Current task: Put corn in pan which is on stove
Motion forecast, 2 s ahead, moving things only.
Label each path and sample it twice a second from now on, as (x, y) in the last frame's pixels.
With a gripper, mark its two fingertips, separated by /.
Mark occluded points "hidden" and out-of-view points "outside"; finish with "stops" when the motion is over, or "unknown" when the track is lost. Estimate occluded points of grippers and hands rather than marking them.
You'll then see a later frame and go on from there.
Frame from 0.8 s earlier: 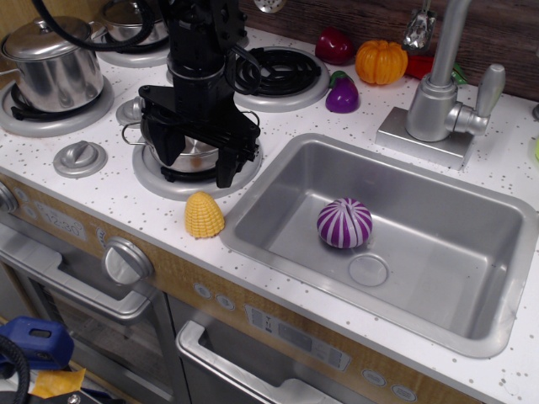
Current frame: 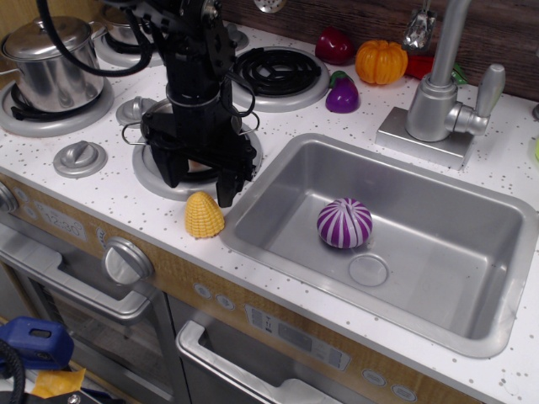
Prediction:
yellow toy corn: (204, 215) (203, 214) (191, 178) (185, 144) (187, 116)
black robot gripper: (172, 187)/(225, 207) (179, 206)/(220, 218) (171, 171)/(209, 186) (167, 136)/(202, 153) (170, 108)/(200, 127)

